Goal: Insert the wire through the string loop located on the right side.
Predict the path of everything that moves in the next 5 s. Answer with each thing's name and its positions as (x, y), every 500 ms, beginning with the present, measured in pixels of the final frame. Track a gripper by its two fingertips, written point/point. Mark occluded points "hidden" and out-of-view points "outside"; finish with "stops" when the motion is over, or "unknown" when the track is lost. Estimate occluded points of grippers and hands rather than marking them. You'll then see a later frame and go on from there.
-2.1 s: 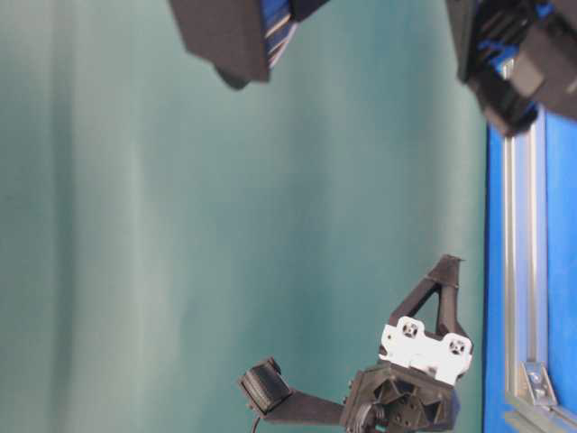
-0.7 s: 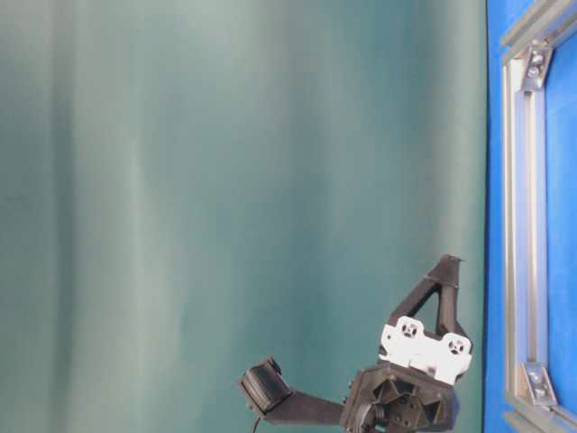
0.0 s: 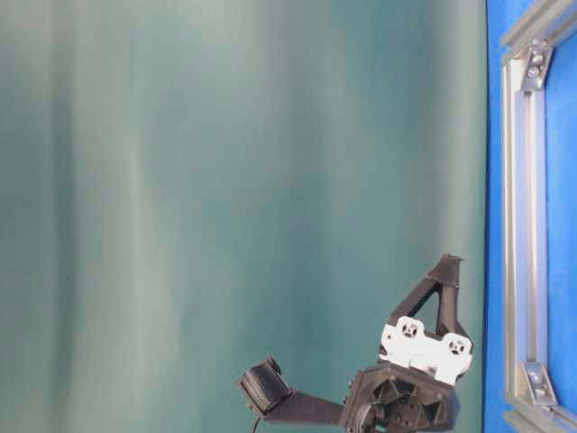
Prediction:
left gripper: (454, 256)/(453, 256) (454, 256)/(453, 256) (454, 256)/(453, 256) (454, 256)/(453, 256) (454, 256)/(453, 256) (454, 256)/(453, 256) (454, 256)/(453, 256) (451, 253)/(449, 253) (475, 246)/(472, 246) (547, 246)/(541, 246) (566, 233)/(559, 233)

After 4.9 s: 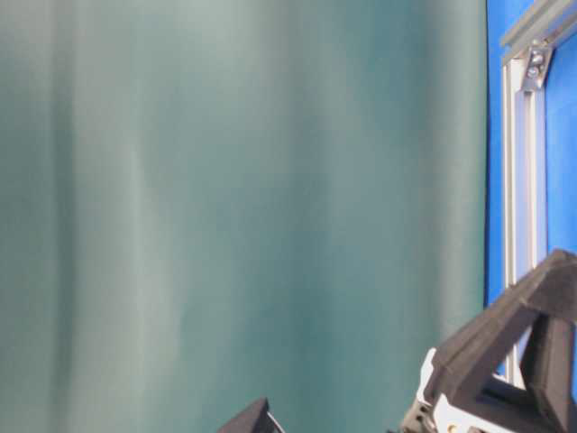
left gripper: (570, 254)/(563, 254) (549, 139)/(542, 139) (529, 24)/(522, 24) outside outside outside outside outside outside outside outside

